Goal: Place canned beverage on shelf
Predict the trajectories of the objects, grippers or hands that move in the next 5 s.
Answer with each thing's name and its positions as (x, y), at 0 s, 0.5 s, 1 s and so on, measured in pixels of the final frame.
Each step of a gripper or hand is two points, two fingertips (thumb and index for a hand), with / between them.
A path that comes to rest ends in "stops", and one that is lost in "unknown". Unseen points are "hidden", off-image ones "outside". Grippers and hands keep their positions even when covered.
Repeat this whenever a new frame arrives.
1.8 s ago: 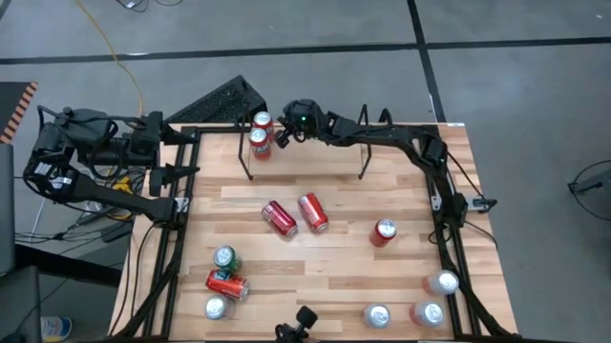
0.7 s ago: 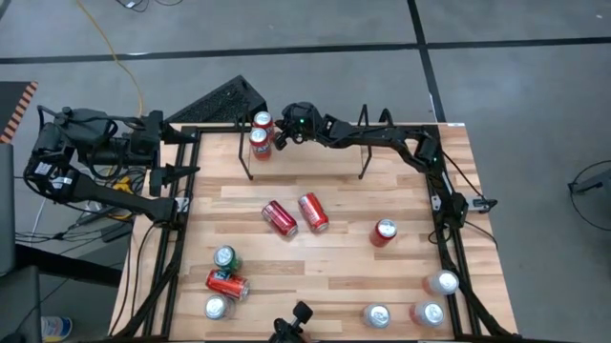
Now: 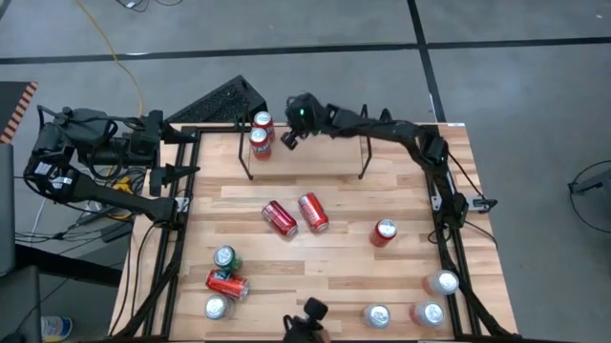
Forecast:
human hand: (315, 340)/(324, 332) (333, 333)/(327, 313) (311, 336)/(309, 321) (301, 336)/(301, 323) (297, 335)/(298, 322) outside outside outside outside outside outside
robot's right gripper: (289, 122)/(289, 122) (296, 98)/(296, 98) (286, 125)/(286, 125) (275, 132)/(275, 132) (272, 127)/(272, 127) (274, 129)/(274, 129) (269, 149)/(269, 149) (258, 145)/(258, 145) (265, 148)/(265, 148) (261, 149)/(261, 149) (259, 149)/(259, 149)

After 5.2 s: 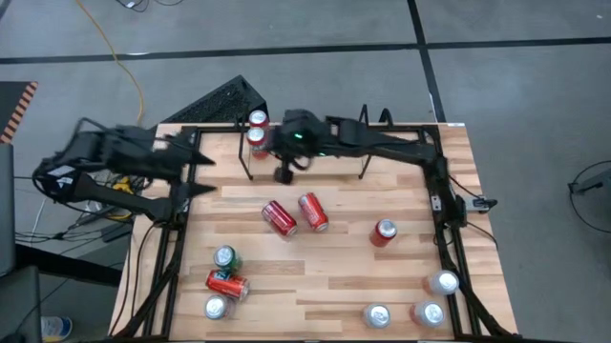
robot's left gripper: (216, 165)/(217, 188) (230, 210)/(224, 235) (240, 247)/(236, 275) (240, 261)/(230, 289) (230, 248)/(222, 275) (230, 243)/(227, 269) (229, 249)/(226, 276) (231, 246)/(228, 273) (232, 242)/(230, 270) (238, 243)/(237, 271) (245, 266)/(242, 295)
robot's right gripper: (265, 149)/(265, 149) (352, 174)/(352, 174) (367, 229)/(368, 228) (384, 259)/(391, 243) (364, 272)/(371, 254) (332, 233)/(342, 217) (348, 240)/(358, 225) (367, 242)/(378, 228) (362, 262)/(371, 246) (321, 242)/(330, 226) (315, 215)/(325, 201)

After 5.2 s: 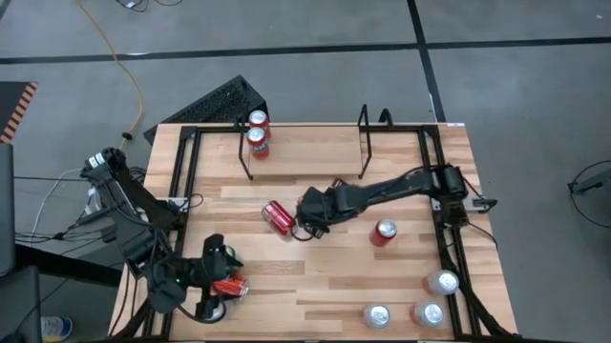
robot's right gripper: (318, 212)/(327, 198) (315, 211)/(323, 197) (310, 210)/(318, 196) (312, 214)/(321, 197) (312, 211)/(324, 195) (312, 214)/(326, 200) (319, 222)/(332, 208) (325, 223)/(331, 216) (329, 229)/(331, 226) (311, 231)/(313, 218) (304, 217)/(305, 195)

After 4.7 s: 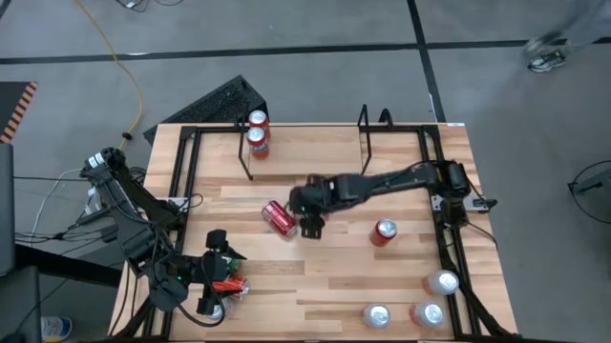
red soda can: (311, 209) (311, 210) (311, 213) (313, 213) (316, 214) (314, 228) (313, 232) (310, 232) (306, 234) stops
robot's left gripper: (248, 261)/(243, 290) (247, 260)/(243, 289) (247, 259)/(244, 288) (249, 259)/(247, 288) (263, 272)/(256, 303) (274, 258)/(262, 286) (283, 228)/(275, 247) (290, 222)/(284, 234) (297, 247)/(290, 254) (303, 257)/(296, 261) (303, 257)/(297, 261)
robot's right gripper: (300, 221)/(302, 200) (312, 222)/(311, 201) (320, 224)/(319, 208) (321, 213)/(317, 197) (321, 202)/(314, 199) (319, 216)/(311, 216) (318, 219)/(311, 217) (315, 218)/(308, 216) (307, 222)/(301, 219) stops

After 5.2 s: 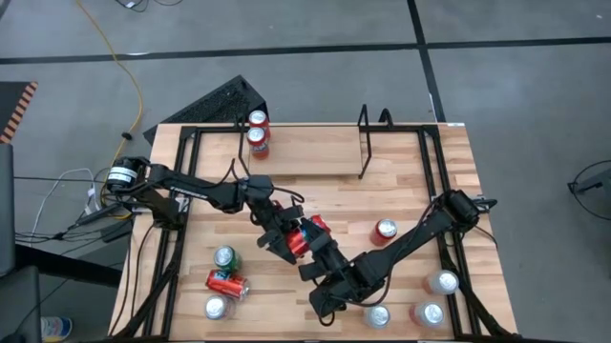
red soda can: (306, 236) (306, 231) (301, 225) (291, 225) (288, 213) (285, 203) (287, 206) (288, 208) (288, 210) (289, 207) (293, 195)
robot's left gripper: (304, 256)/(298, 260) (304, 250)/(298, 254) (305, 244)/(299, 252) (297, 226)/(290, 246) (291, 205)/(291, 226) (287, 193)/(290, 213) (290, 194)/(293, 215) (292, 197)/(294, 218) (292, 199)/(294, 219) (286, 200)/(287, 223) (257, 193)/(261, 216)
robot's right gripper: (306, 226)/(302, 219) (309, 240)/(313, 230) (309, 262)/(328, 242) (315, 250)/(328, 220) (305, 243)/(308, 213) (303, 228)/(309, 199) (300, 218)/(306, 190) (298, 216)/(302, 188) (294, 217)/(297, 191) (296, 214)/(298, 195) (298, 199)/(301, 181)

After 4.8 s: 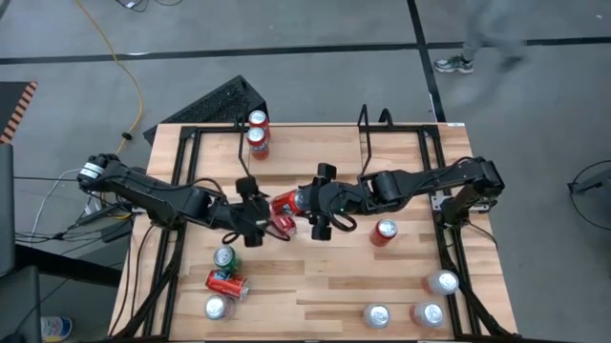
red soda can: (291, 203) (297, 184) (294, 195) (297, 208) (299, 221) (302, 234) (298, 235) (294, 235) (294, 226) (284, 214) (274, 214)
robot's left gripper: (271, 197)/(273, 221) (248, 188)/(251, 213) (234, 186)/(236, 210) (258, 205)/(257, 229) (276, 218)/(273, 240) (294, 226)/(288, 247) (301, 224)/(293, 246) (300, 227)/(293, 246) (303, 227)/(296, 246) (289, 203)/(284, 225) (275, 200)/(268, 223)
robot's right gripper: (296, 208)/(299, 190) (298, 192)/(300, 174) (296, 201)/(297, 183) (304, 222)/(304, 204) (306, 234)/(304, 215) (307, 242)/(304, 223) (302, 244)/(299, 224) (299, 244)/(296, 224) (300, 245)/(296, 219) (318, 230)/(319, 203) (291, 233)/(294, 207)

